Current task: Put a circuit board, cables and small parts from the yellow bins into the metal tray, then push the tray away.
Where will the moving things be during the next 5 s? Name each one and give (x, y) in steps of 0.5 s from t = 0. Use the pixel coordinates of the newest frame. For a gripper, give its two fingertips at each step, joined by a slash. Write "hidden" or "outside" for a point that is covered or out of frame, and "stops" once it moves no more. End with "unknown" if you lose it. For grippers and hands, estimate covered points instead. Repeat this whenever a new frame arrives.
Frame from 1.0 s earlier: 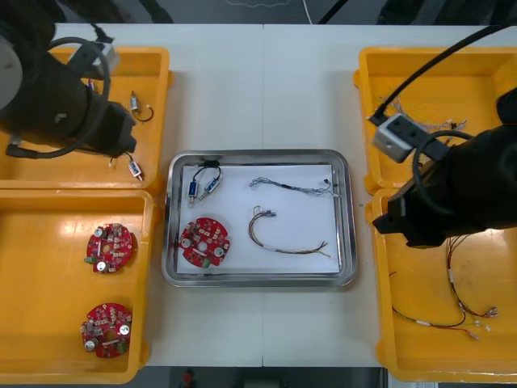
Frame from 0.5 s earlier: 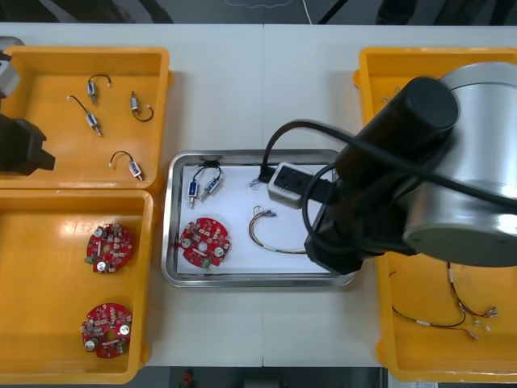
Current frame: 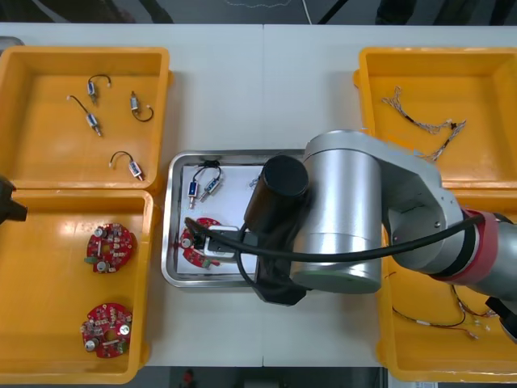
metal tray: (259, 218) (259, 218) (259, 218) (259, 218) (259, 218) (259, 202) (259, 176) (259, 150) (259, 126) (257, 105) (260, 90)
robot's left gripper: (22, 217)/outside (17, 237)/outside stops
robot's right gripper: (267, 284)/(271, 253) (262, 308)/(262, 277) (260, 299)/(260, 271) (258, 303)/(257, 274) (257, 290)/(257, 283) (257, 277)/(257, 269) (258, 244)/(258, 237) (258, 209)/(258, 203) (258, 182)/(258, 175) (254, 157)/(254, 151) (256, 140)/(256, 134)

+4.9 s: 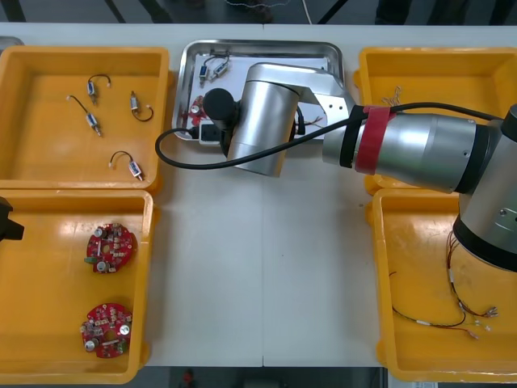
metal tray: (259, 92) (263, 82) stops
robot's right gripper: (256, 143)/(257, 137) (258, 133)/(258, 127) (260, 141)/(262, 117) (261, 155)/(266, 127) (280, 165)/(293, 136) (350, 187)/(374, 167) (438, 205)/(469, 195) (490, 227)/outside (489, 235)/outside (489, 245)/outside (489, 245)/outside

